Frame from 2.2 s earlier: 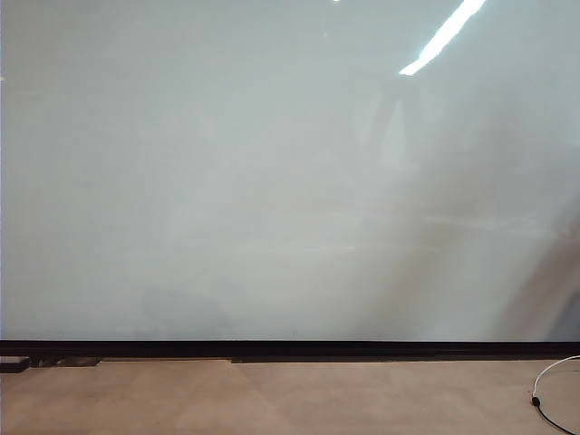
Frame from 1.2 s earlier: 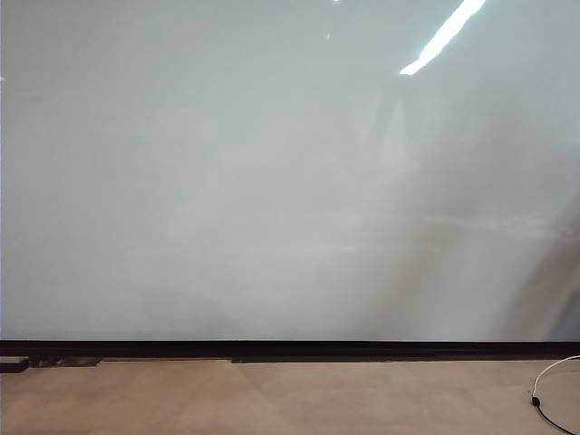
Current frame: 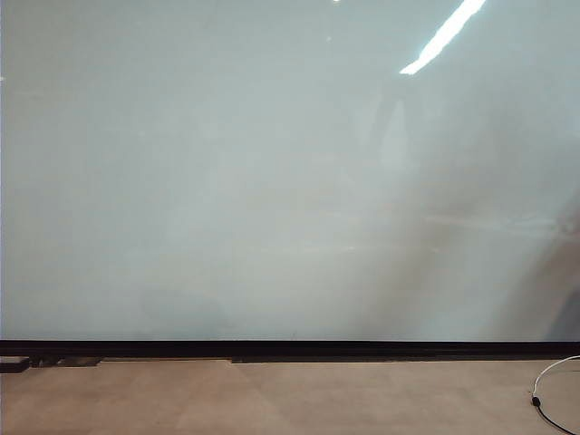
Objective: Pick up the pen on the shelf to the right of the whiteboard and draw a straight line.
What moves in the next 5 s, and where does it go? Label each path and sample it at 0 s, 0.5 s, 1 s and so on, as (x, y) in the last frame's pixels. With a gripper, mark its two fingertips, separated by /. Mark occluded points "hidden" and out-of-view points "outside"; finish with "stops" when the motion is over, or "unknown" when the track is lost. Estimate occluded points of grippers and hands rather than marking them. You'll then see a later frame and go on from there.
white marker pen: hidden hidden hidden hidden hidden hidden (385, 171) (301, 181) (294, 195) (302, 190) (318, 191)
robot's right gripper: outside outside outside outside outside outside (364, 153)/(369, 154) (311, 160)/(316, 162) (302, 186)/(307, 187) (309, 175)/(314, 176) (329, 180)/(333, 181)

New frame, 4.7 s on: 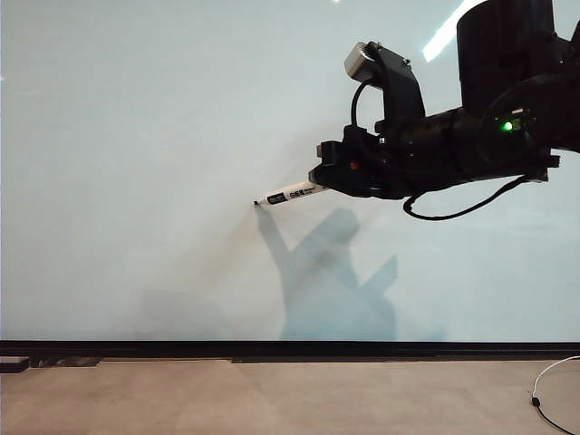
white marker pen: (305, 188) (324, 192) (370, 191) (450, 184) (492, 181) (521, 165) (567, 154) (578, 145) hidden hidden hidden
robot's right gripper: (315, 177)/(319, 178) (336, 180)/(340, 181) (376, 181)/(380, 182) (460, 169)/(465, 170) (514, 165)/(518, 166) (533, 152)/(538, 152) outside outside outside outside outside

